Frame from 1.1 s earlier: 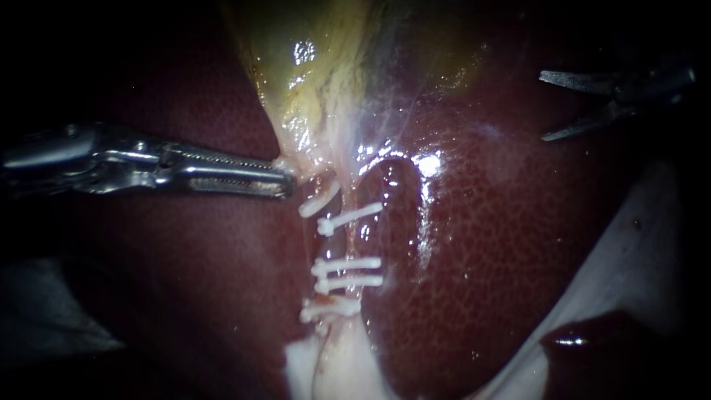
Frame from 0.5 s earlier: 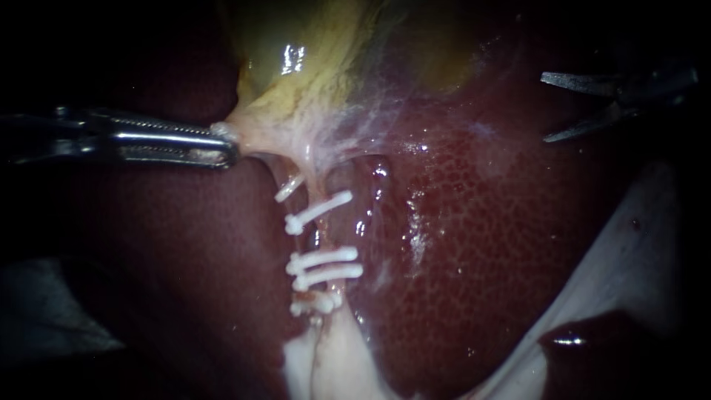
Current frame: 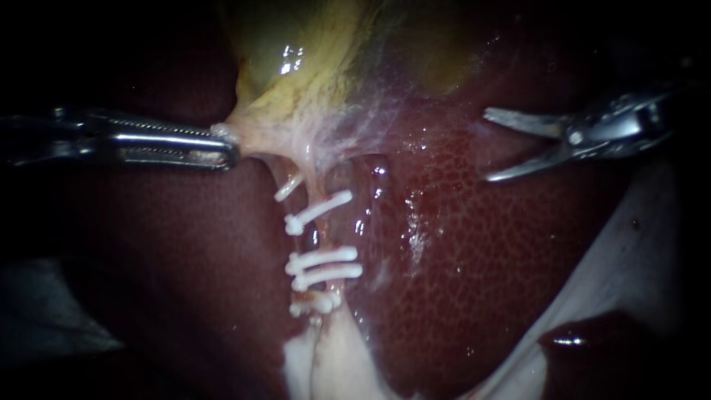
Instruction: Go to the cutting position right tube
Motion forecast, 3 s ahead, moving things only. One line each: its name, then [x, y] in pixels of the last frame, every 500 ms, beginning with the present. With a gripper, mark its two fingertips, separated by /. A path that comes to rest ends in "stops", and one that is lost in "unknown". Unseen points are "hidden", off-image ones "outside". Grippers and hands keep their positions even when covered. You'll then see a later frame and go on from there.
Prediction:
tissue tubes with white clips: [318, 239] [318, 239] [318, 239] [318, 240] [316, 242] [312, 243] [306, 247]
right gripper (scissors): [484, 113]/[487, 179] [383, 195]/[382, 254] [336, 216]/[334, 267] [324, 222]/[318, 270] [298, 227]/[296, 276] [253, 224]/[265, 269] [238, 230]/[248, 277]

